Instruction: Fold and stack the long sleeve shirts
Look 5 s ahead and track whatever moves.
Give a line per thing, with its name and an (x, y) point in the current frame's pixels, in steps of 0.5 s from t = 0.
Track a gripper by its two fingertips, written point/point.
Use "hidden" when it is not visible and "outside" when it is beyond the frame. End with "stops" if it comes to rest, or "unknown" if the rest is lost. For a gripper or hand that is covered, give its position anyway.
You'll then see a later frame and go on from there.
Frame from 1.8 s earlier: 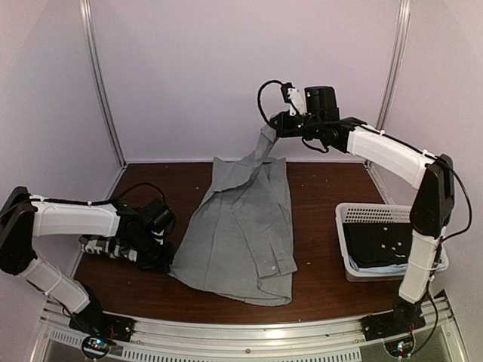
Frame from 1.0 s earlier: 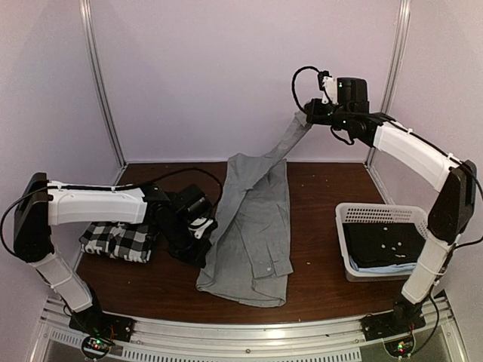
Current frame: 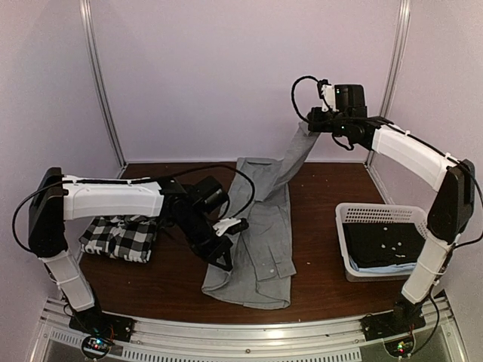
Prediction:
grey long sleeve shirt: (257, 225) (255, 228) (253, 233) (252, 237) stops
robot's left gripper: (230, 270)/(230, 270) (229, 280)/(233, 282) (233, 221)/(240, 222) (242, 185)/(248, 184) (233, 178)/(238, 176) (229, 176)/(234, 174) (229, 177)/(233, 174) (224, 159)/(230, 156) (222, 179)/(228, 176) (233, 195)/(240, 193) (231, 200)/(239, 198)
robot's right gripper: (310, 117)/(310, 117) (305, 130)/(305, 130) (293, 146)/(293, 146) (274, 164)/(274, 164) (257, 187)/(257, 187) (240, 222)/(240, 222) (237, 254)/(240, 253) (237, 235)/(248, 232) (263, 207)/(273, 210) (267, 211)/(277, 216) (267, 217)/(277, 222)

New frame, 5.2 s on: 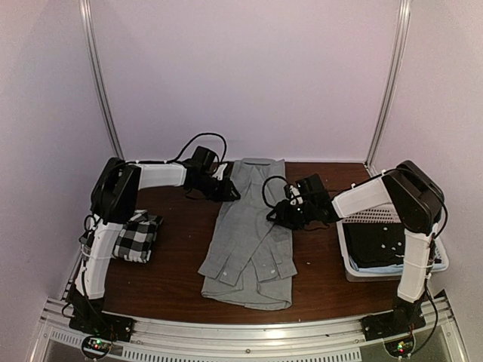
grey long sleeve shirt: (250, 240) (250, 240) (251, 239) (251, 239) (251, 239) (251, 239) (251, 239) (251, 238) (251, 237) (245, 243) (237, 250)
robot's left gripper: (235, 199)/(240, 198) (240, 198)/(240, 198) (242, 193)/(242, 193) (238, 197)/(242, 196) (222, 190)/(230, 188) (224, 180)/(235, 178) (220, 174)/(230, 172) (246, 185)/(250, 183) (240, 201)/(244, 200) (225, 211)/(228, 209) (217, 210)/(221, 208)
robot's right gripper: (268, 217)/(276, 222) (272, 217)/(273, 218) (277, 214)/(277, 214) (277, 210)/(283, 213) (274, 187)/(280, 189) (261, 197)/(267, 198) (260, 194)/(268, 196) (250, 177)/(254, 179) (254, 176)/(258, 180) (245, 184)/(250, 188) (241, 182)/(246, 184)

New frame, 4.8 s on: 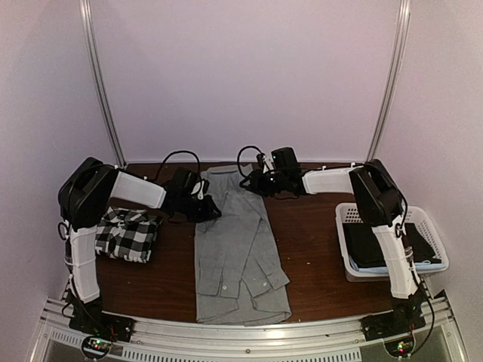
robot's left gripper: (216, 215)/(220, 214) (214, 188)/(218, 186) (204, 179)/(208, 177) (205, 176)/(209, 173) (195, 169)/(201, 165) (189, 165)/(197, 160) (198, 217)/(206, 213) (187, 255)/(195, 252) (183, 259)/(191, 256) (182, 261)/(190, 258) (180, 271)/(189, 268)
robot's right gripper: (241, 185)/(247, 188) (235, 202)/(240, 204) (240, 213)/(244, 214) (239, 213)/(244, 215) (240, 207)/(247, 209) (247, 202)/(255, 204) (260, 224)/(269, 226) (272, 257)/(281, 257) (275, 279)/(282, 278) (274, 284)/(276, 283) (272, 287)/(279, 285)

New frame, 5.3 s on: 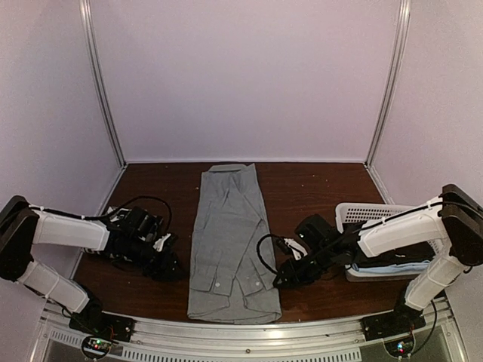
grey long sleeve shirt: (232, 249) (232, 249) (232, 249) (232, 249) (232, 247) (229, 235) (226, 219) stops
robot's left gripper: (179, 278)/(187, 275) (182, 285)/(189, 281) (188, 287)/(193, 285) (193, 286)/(195, 285) (196, 284)/(196, 284) (192, 260)/(192, 260) (189, 231)/(189, 231) (193, 233)/(194, 232) (184, 230)/(192, 217) (180, 241)/(190, 231) (191, 254)/(199, 248)
robot's right gripper: (274, 285)/(283, 284) (275, 281)/(282, 282) (274, 283)/(280, 284) (273, 283)/(275, 283) (272, 281)/(272, 281) (268, 255)/(268, 255) (259, 223)/(259, 223) (260, 226)/(262, 228) (262, 215)/(270, 220) (258, 234)/(268, 238) (255, 251)/(265, 253)

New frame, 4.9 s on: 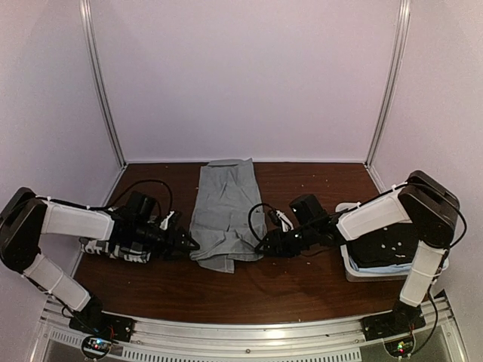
grey long sleeve shirt: (227, 216) (227, 212) (227, 207) stops
robot's left gripper: (190, 254)/(199, 247) (198, 247)/(198, 247) (202, 216)/(202, 216) (200, 203)/(200, 201) (190, 193)/(195, 186) (202, 199)/(205, 197) (203, 204)/(205, 203) (199, 201)/(201, 199) (187, 190)/(189, 189) (199, 221)/(202, 220) (192, 245)/(194, 244)
robot's right gripper: (255, 251)/(265, 253) (253, 243)/(254, 243) (250, 199)/(252, 200) (254, 195)/(264, 198) (253, 194)/(261, 196) (243, 203)/(248, 204) (246, 204)/(251, 204) (249, 200)/(255, 201) (252, 202)/(258, 202) (252, 218)/(259, 218) (255, 242)/(261, 241)

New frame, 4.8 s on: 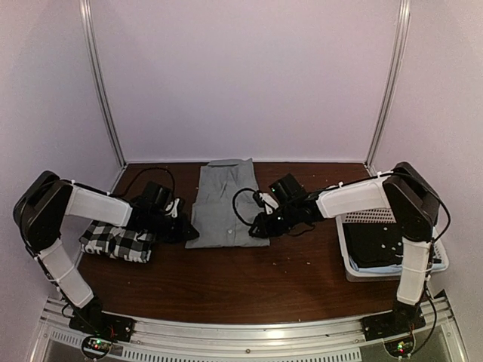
grey long sleeve shirt: (227, 206) (227, 207) (227, 207) (227, 207) (227, 207) (228, 207) (229, 211) (229, 216) (226, 202) (230, 199) (234, 231)
robot's left gripper: (196, 236)/(198, 235) (186, 248)/(189, 247) (179, 251)/(184, 249) (184, 251)/(190, 248) (186, 250)/(190, 248) (188, 250)/(188, 250) (189, 252)/(189, 252) (181, 258)/(181, 258) (183, 197)/(183, 197) (203, 187)/(203, 187) (201, 221)/(201, 221)
robot's right gripper: (250, 233)/(257, 232) (259, 243)/(265, 243) (264, 248)/(271, 248) (262, 246)/(269, 246) (263, 246)/(270, 246) (264, 246)/(268, 246) (269, 251)/(269, 251) (273, 258)/(273, 258) (263, 196)/(263, 196) (259, 185)/(259, 185) (267, 217)/(267, 217)

